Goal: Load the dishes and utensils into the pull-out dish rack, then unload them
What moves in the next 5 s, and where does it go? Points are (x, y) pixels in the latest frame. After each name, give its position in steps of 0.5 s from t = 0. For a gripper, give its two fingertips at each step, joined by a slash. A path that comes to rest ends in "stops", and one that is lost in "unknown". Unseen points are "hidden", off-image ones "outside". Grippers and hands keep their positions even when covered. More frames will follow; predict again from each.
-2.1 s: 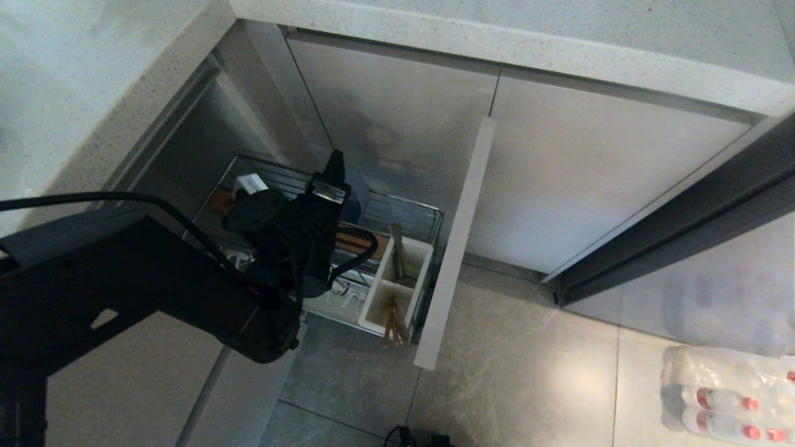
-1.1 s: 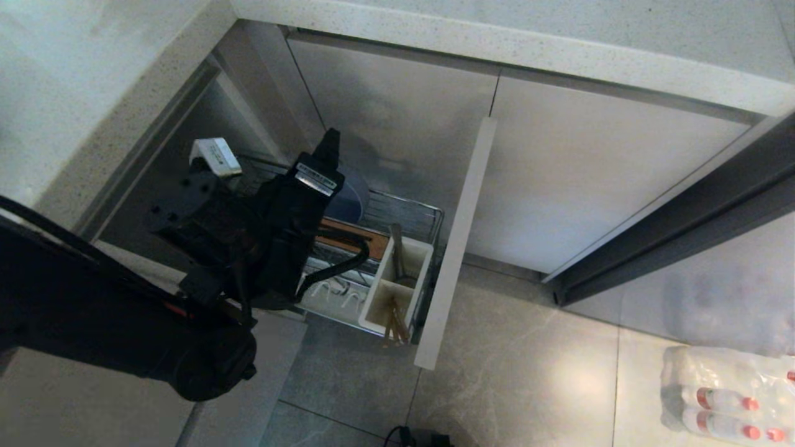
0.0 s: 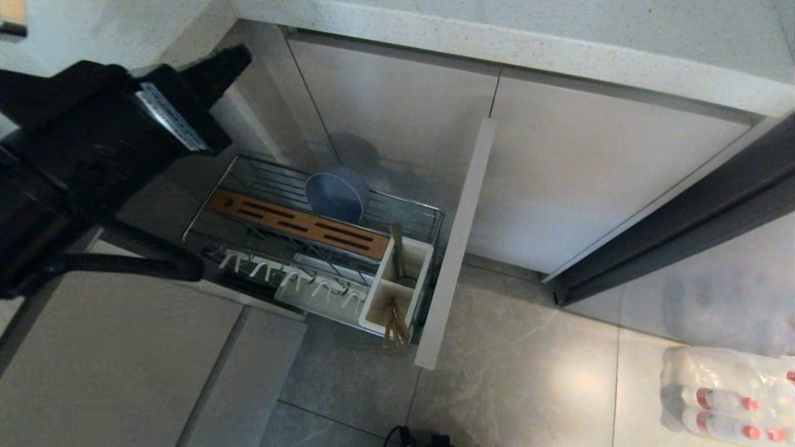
robot's left gripper: (245, 51)/(247, 51) outside outside outside outside outside outside outside outside outside outside

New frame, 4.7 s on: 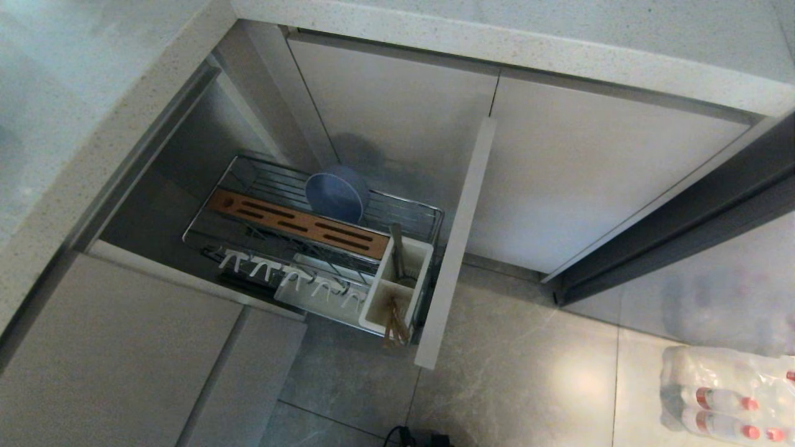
wooden chopstick: hidden hidden hidden hidden hidden hidden hidden (22, 158) (77, 274) (124, 344) (175, 332)
wooden chopstick: hidden hidden hidden hidden hidden hidden hidden (26, 149) (80, 267) (127, 340) (179, 328)
robot's left gripper: outside outside outside outside outside outside outside outside (3, 346)/(5, 332) (174, 356)/(182, 348) (244, 343)/(252, 335)

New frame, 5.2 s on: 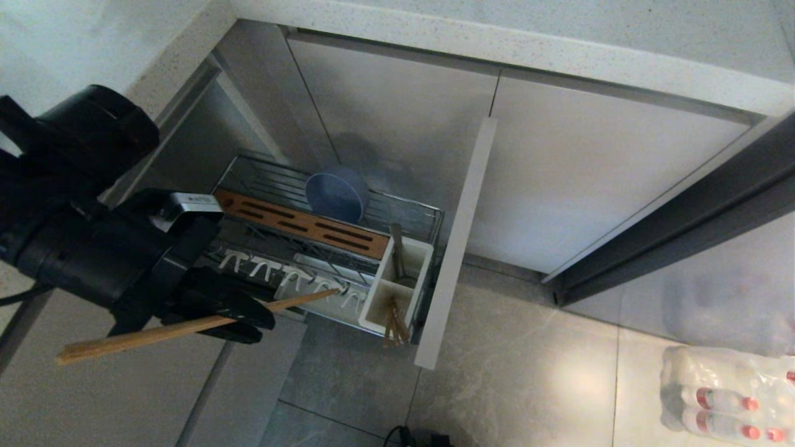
wooden chopstick: (195, 328) (250, 330) (303, 329) (331, 331) (347, 329) (360, 323) (366, 318) (369, 314) (365, 313) stops
wooden chopstick: (200, 323) (254, 325) (306, 325) (334, 327) (349, 325) (361, 320) (367, 316) (371, 312) (366, 309) (364, 305) (363, 302)
robot's left gripper: (260, 333)/(268, 326) (297, 331)/(307, 327) (335, 332)/(344, 330) (354, 333)/(363, 331) (364, 335)/(372, 333) (375, 327)/(383, 325) (382, 322)/(389, 320) (380, 320)/(389, 317) (363, 320)/(401, 309) (347, 306)/(400, 290) (338, 292)/(398, 273)

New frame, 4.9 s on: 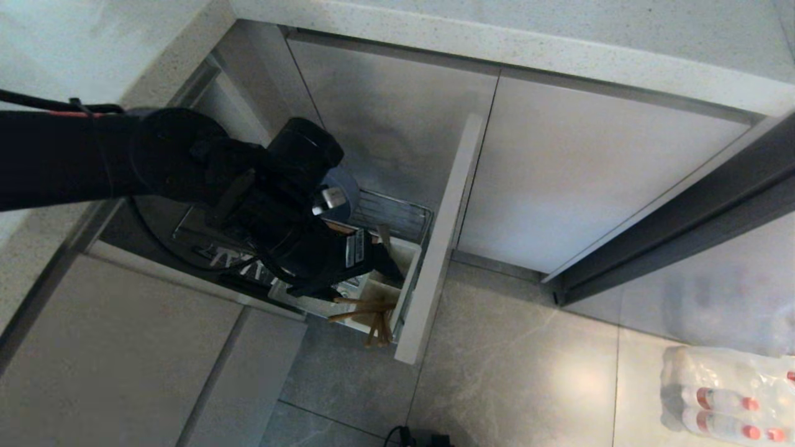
robot's left gripper: (341, 296)/(400, 278) (333, 276)/(377, 263) (332, 243)/(333, 242) (271, 184)/(272, 184) (79, 94)/(81, 92) outside stops

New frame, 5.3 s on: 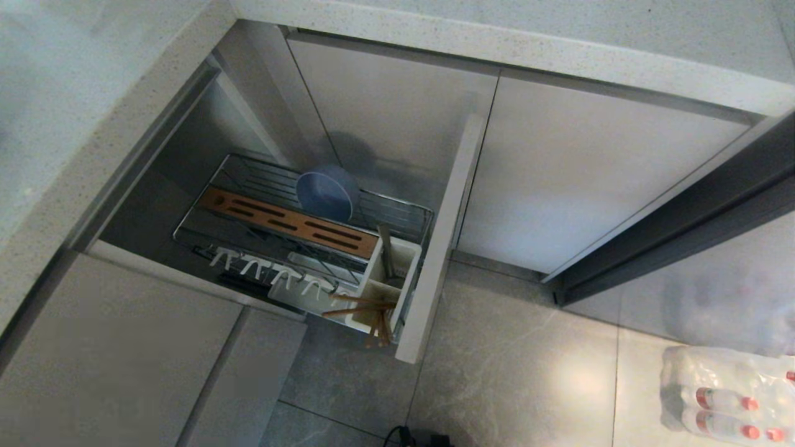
robot's left gripper: outside outside outside outside outside outside outside outside outside outside (43, 105)/(43, 103)

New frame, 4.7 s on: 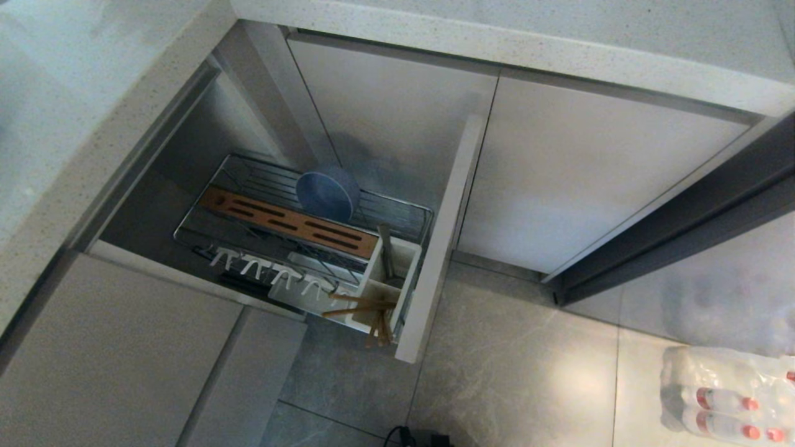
metal fork: hidden (112, 134) (182, 182) (257, 233) (289, 252) (318, 270) (348, 274) (366, 259) (363, 257) (341, 278) (355, 295)
robot's left gripper: outside (123, 150)/(123, 149) (213, 211)/(215, 211) (268, 241)/(270, 241) (314, 262)/(316, 263) (330, 287)/(332, 288) (352, 278)/(355, 278) (370, 274)/(372, 274) (364, 268)/(367, 269) (342, 285)/(344, 286) (350, 303)/(352, 304)

